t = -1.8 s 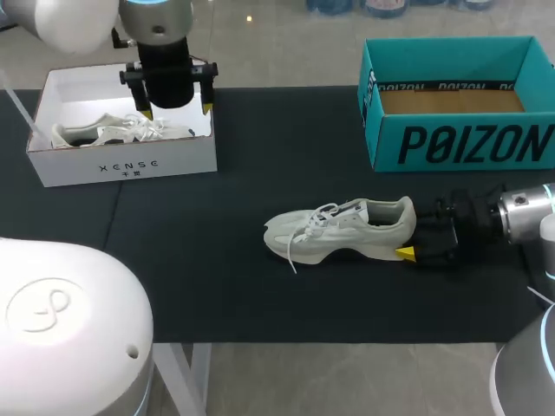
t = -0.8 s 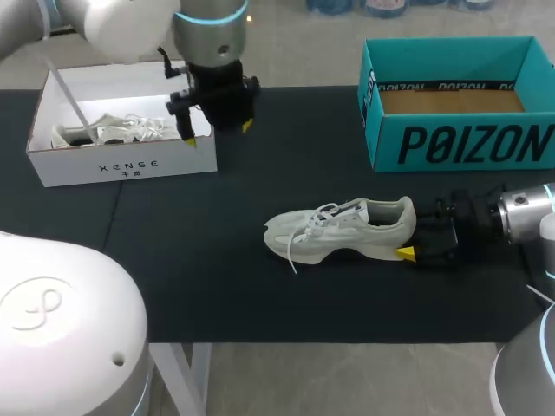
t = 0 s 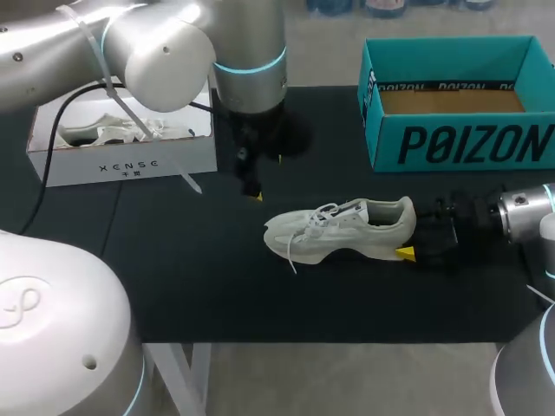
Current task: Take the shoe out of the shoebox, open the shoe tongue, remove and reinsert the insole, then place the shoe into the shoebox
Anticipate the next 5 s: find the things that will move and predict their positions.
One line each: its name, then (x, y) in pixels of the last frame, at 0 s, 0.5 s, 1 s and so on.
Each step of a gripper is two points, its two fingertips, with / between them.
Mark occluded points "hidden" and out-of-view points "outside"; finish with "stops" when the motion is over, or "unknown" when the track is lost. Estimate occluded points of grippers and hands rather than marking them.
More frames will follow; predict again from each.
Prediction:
left gripper: (262, 201)/(280, 164) (270, 194)/(270, 157) (297, 210)/(280, 178) (325, 226)/(290, 198) (335, 226)/(293, 205) (352, 227)/(302, 216) (368, 225)/(316, 220) (382, 224)/(333, 217) (383, 225)/(336, 218) (379, 226)/(334, 218) (375, 228)/(329, 222)

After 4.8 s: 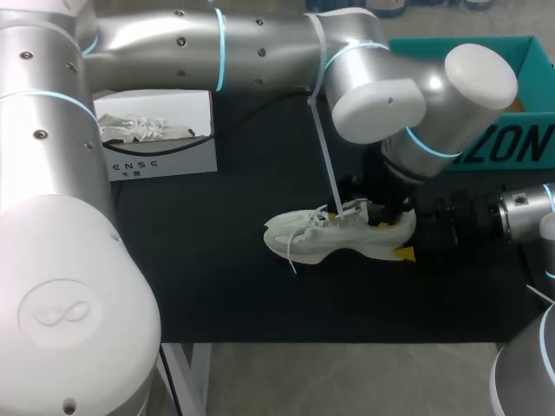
left gripper: (377, 228)/(330, 221) (372, 228)/(326, 224) (365, 227)/(327, 224) (355, 222)/(337, 219) (346, 215)/(339, 214) (322, 218)/(314, 218) (312, 219)/(298, 220) (332, 211)/(304, 218) (328, 206)/(313, 210) (322, 209)/(310, 216) (331, 203)/(303, 211)

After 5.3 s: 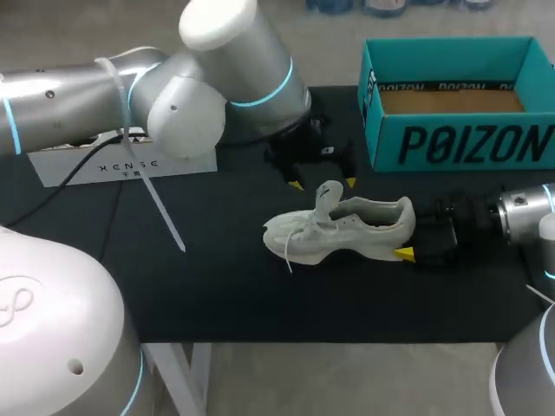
left gripper: (352, 187)/(304, 190) (357, 193)/(312, 177) (357, 196)/(318, 170) (372, 212)/(342, 179) (379, 211)/(351, 177) (375, 221)/(362, 192) (362, 218)/(359, 206) (364, 224)/(360, 211) (366, 231)/(362, 217) (365, 236)/(361, 219) (363, 237)/(360, 220)

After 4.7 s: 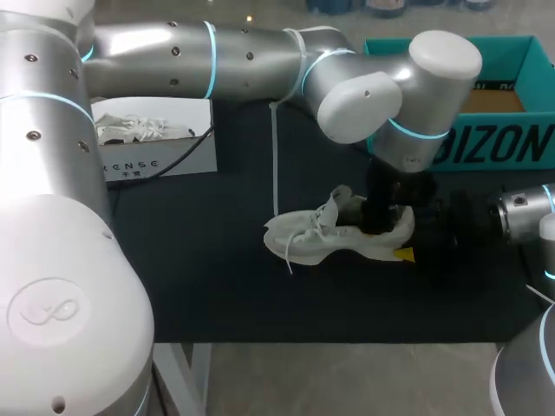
blue insole: (342, 236) (342, 236) (342, 236) (342, 236) (342, 234) (342, 232) (346, 229) (350, 226) (351, 224) (357, 218) (366, 201)
left gripper: (364, 237)/(361, 220) (362, 236)/(359, 219) (360, 235)/(358, 218) (358, 234)/(356, 218) (358, 229)/(356, 215) (358, 223)/(356, 213) (371, 220)/(369, 212) (380, 215)/(378, 207) (379, 212)/(376, 204) (387, 202)/(385, 194) (399, 180)/(396, 173)

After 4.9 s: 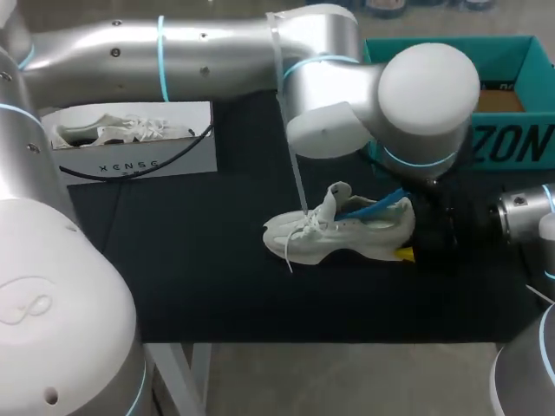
blue insole: (365, 209) (371, 172) (376, 134) (371, 109) (351, 78) (325, 38) (313, 12) (312, 2) stops
left gripper: (400, 188)/(397, 180) (395, 148)/(392, 142) (390, 109)/(386, 104) (376, 81)/(373, 77) (349, 40)/(348, 35) (336, 4)/(335, 0) outside outside outside outside outside
right gripper: (394, 250)/(394, 219) (394, 250)/(394, 219) (394, 250)/(394, 219) (394, 250)/(394, 219) (394, 250)/(394, 219) (394, 250)/(394, 219) (394, 250)/(394, 219) (394, 250)/(394, 219) (394, 251)/(394, 216) (413, 249)/(412, 211) (433, 228)/(427, 188)

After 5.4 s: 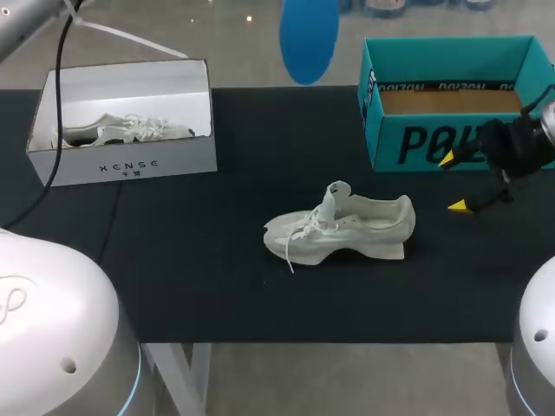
white sneaker: (340, 228) (340, 228) (340, 228) (340, 228) (340, 228) (340, 228) (340, 228) (340, 228) (341, 227) (343, 226) (363, 215)
right gripper: (447, 208)/(438, 166) (438, 202)/(427, 160) (436, 202)/(424, 160) (433, 200)/(422, 159) (429, 197)/(419, 156) (408, 203)/(400, 162) (386, 214)/(378, 175) (376, 225)/(367, 187) (372, 220)/(365, 195) (371, 206)/(369, 196) (391, 189)/(390, 182)

